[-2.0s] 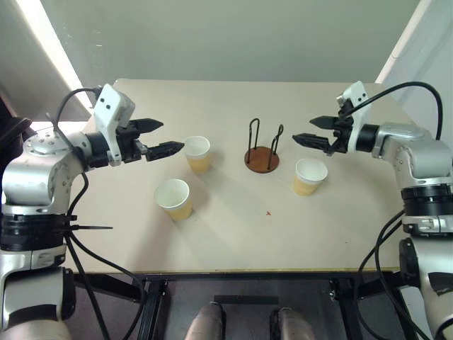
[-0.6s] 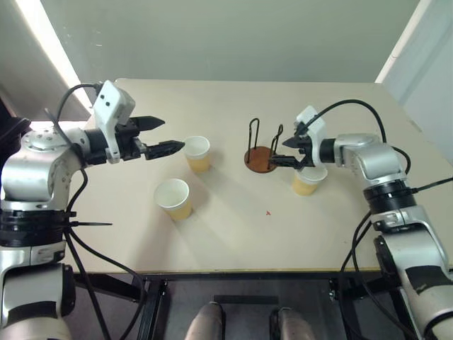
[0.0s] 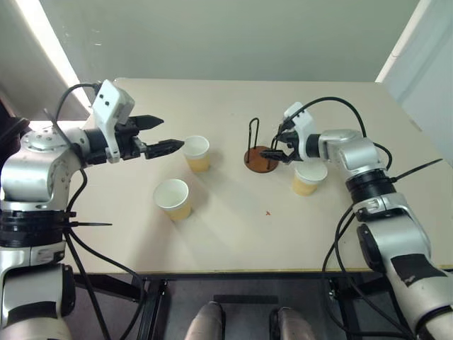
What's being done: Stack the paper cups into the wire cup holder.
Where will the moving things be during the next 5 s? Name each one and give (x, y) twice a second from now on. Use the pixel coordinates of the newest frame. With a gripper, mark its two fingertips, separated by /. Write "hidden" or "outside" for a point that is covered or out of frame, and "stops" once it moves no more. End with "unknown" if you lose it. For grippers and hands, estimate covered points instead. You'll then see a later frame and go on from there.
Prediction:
wire cup holder with wooden base: (263, 149) (263, 149) (263, 161) (262, 184) (261, 194) stops
left gripper: (164, 121)/(185, 143) (165, 127)/(184, 151) (173, 140)/(185, 167) (180, 144)/(189, 173) (181, 143)/(190, 173) (183, 143)/(193, 173) (182, 133)/(193, 165) (177, 162)/(179, 199) (167, 190)/(166, 227) (164, 196)/(164, 230) (174, 200)/(173, 223)
right gripper: (275, 137)/(259, 154) (270, 140)/(264, 146) (271, 153)/(267, 156) (273, 176)/(270, 184) (276, 185)/(273, 204) (291, 200)/(289, 222) (291, 152)/(287, 174) (289, 142)/(285, 164) (280, 145)/(280, 169) (277, 147)/(277, 172) (277, 149)/(277, 174)

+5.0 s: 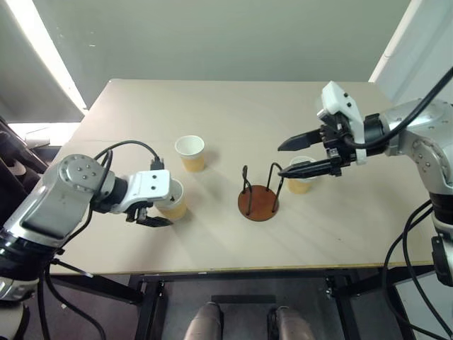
yellow paper cup: (173, 199) (172, 200) (210, 139) (246, 136) (262, 150) (265, 176) (268, 187) (266, 189) (265, 190) stops
yellow paper cup: (305, 176) (305, 176) (305, 176) (305, 176) (307, 176) (310, 176) (311, 176) (307, 175) (305, 174) (303, 171) (280, 154)
left gripper: (174, 200)/(173, 223) (173, 203)/(176, 212) (206, 138)/(214, 152) (244, 135)/(249, 150) (261, 141)/(262, 156) (268, 154)/(263, 170) (271, 154)/(261, 180) (242, 142)/(237, 175) (218, 139)/(217, 175) (200, 144)/(202, 180) (194, 142)/(198, 177)
right gripper: (277, 149)/(277, 174) (274, 154)/(276, 178) (285, 144)/(287, 170) (303, 148)/(302, 174) (309, 151)/(307, 176) (311, 153)/(308, 178) (310, 154)/(307, 179) (305, 157)/(304, 181) (304, 164)/(304, 183) (305, 174)/(303, 183) (287, 159)/(284, 169)

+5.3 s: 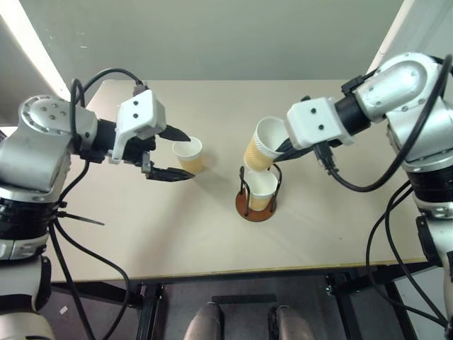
yellow paper cup: (266, 144) (266, 163) (263, 180) (262, 187) stops
yellow paper cup: (188, 155) (188, 155) (188, 155) (188, 155) (188, 155) (188, 155) (188, 155) (201, 150) (234, 125) (266, 124) (275, 138)
left gripper: (191, 140)/(195, 176) (193, 139)/(197, 175) (194, 139)/(199, 175) (184, 141)/(189, 175) (177, 145)/(180, 175) (182, 148)/(183, 177) (189, 154)/(192, 174) (204, 151)/(207, 164) (233, 126)/(238, 140) (263, 125)/(267, 140) (272, 138)/(275, 154)
right gripper: (276, 150)/(273, 161) (274, 169)/(273, 178) (262, 175)/(270, 193) (235, 111)/(242, 146) (250, 78)/(248, 113) (272, 83)/(268, 113) (276, 92)/(272, 122) (287, 121)/(287, 153) (298, 150)/(302, 181) (316, 164)/(319, 193) (328, 166)/(329, 193)

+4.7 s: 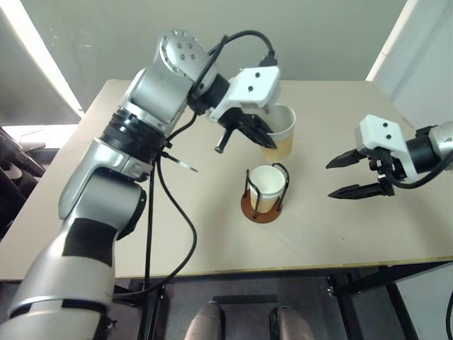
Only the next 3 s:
yellow paper cup: (277, 132) (273, 142) (265, 168) (265, 178) (262, 185) stops
left gripper: (274, 132)/(277, 148) (270, 142)/(273, 158) (260, 166)/(263, 182) (269, 175)/(265, 188) (275, 123)/(269, 158) (195, 125)/(216, 142) (151, 122)/(178, 130)
right gripper: (326, 167)/(328, 195) (330, 165)/(331, 192) (330, 164)/(331, 192) (330, 166)/(331, 193) (326, 160)/(324, 186) (321, 139)/(306, 152) (343, 120)/(324, 129)

